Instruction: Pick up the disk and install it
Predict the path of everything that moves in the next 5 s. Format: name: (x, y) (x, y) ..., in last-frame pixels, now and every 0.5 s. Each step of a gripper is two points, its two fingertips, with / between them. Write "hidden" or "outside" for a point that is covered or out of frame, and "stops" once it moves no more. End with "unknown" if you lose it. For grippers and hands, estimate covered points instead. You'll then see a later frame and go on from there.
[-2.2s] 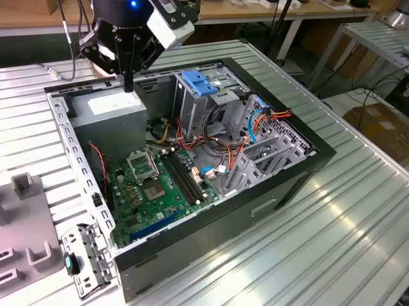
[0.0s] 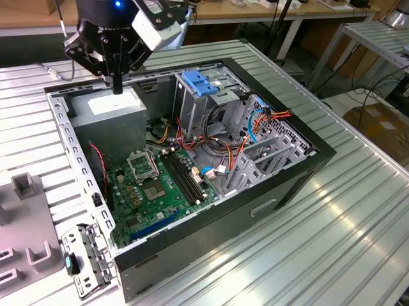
gripper: (117, 92)/(117, 92) (110, 94)/(110, 94) (108, 94)/(108, 94) (104, 95)/(104, 95) (95, 97)/(95, 97) (87, 98)/(87, 98) (81, 99)/(81, 100) (75, 101)/(74, 101) (68, 102)/(68, 102) (61, 103)/(61, 104) (54, 105)/(53, 105)

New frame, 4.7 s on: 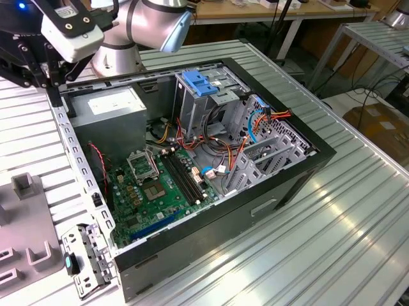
gripper: (58, 104)/(57, 104) (51, 105)/(51, 106) (38, 108)/(37, 108) (25, 107)/(24, 107) (6, 107)/(5, 107) outside outside outside outside outside outside

